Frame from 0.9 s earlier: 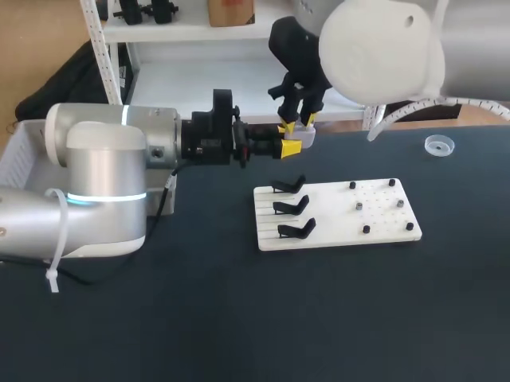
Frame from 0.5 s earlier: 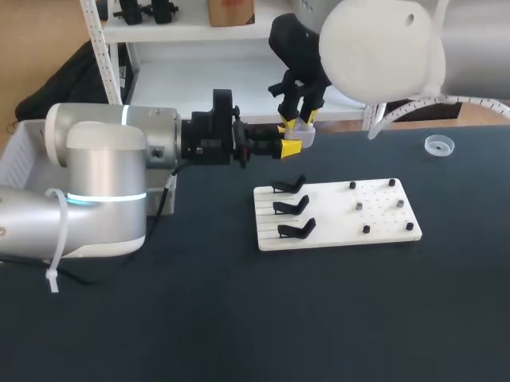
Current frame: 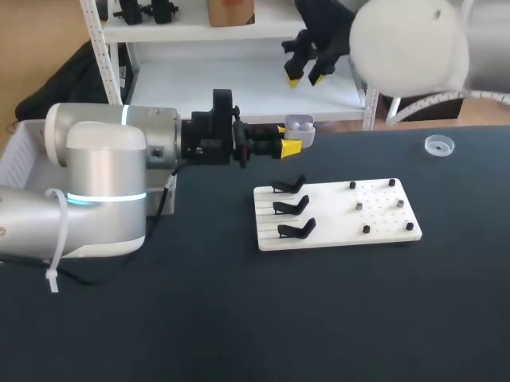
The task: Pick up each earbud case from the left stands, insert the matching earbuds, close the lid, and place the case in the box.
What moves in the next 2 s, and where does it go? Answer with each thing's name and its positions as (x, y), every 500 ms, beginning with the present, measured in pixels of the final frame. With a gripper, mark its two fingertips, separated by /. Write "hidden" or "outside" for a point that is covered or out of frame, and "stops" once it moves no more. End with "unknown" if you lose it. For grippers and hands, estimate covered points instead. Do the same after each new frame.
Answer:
lavender earbud case: (300, 133) (300, 133) (300, 134) (282, 117) (204, 94)
robot's left gripper: (297, 138)/(299, 145) (297, 138)/(299, 145) (298, 139)/(300, 146) (289, 126)/(291, 133) (202, 94)/(204, 102)
robot's right gripper: (294, 85)/(312, 82) (303, 114)/(314, 113) (310, 124)/(321, 123) (340, 113)/(371, 123) (369, 151)/(411, 173)

